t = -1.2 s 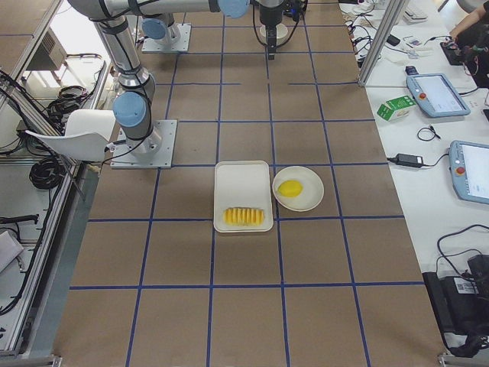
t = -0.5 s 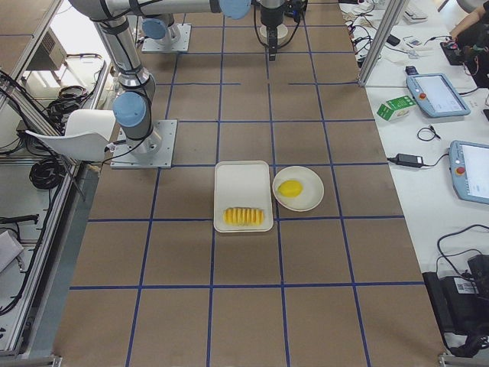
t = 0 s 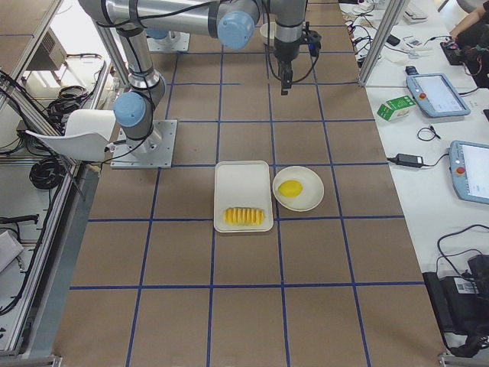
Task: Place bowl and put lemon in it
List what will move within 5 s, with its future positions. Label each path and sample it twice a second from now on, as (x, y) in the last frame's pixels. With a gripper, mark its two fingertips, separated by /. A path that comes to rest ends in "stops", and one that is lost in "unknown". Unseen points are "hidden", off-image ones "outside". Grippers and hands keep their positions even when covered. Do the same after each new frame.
white bowl: (274, 34) (274, 34) (274, 34) (274, 34) (274, 34) hidden hidden hidden (277, 69) (276, 71) (275, 73)
yellow lemon: (290, 189) (290, 189) (290, 189) (290, 189) (290, 189) (283, 170) (275, 149) (267, 128) (264, 101) (264, 82) (264, 65)
right gripper: (284, 96)/(284, 88) (287, 144)/(288, 136) (293, 180)/(294, 170) (299, 201)/(299, 189) (298, 202)/(298, 190) (291, 182)/(292, 171) (284, 160)/(285, 149) (276, 138)/(277, 127) (272, 111)/(274, 100) (271, 91)/(272, 81) (270, 73)/(272, 64)

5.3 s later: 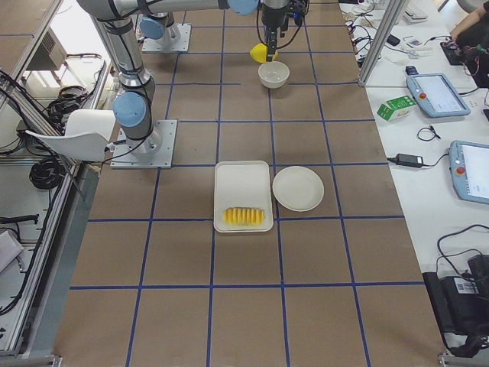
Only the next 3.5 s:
yellow lemon: (264, 54) (268, 55) (273, 58) (273, 65) (274, 71) (274, 76) stops
right gripper: (270, 61)/(271, 52) (274, 62)/(274, 54) (277, 64)/(277, 55) (277, 66)/(277, 58) (276, 69)/(276, 61) (274, 70)/(274, 63) (267, 68)/(267, 61) (261, 66)/(261, 59)

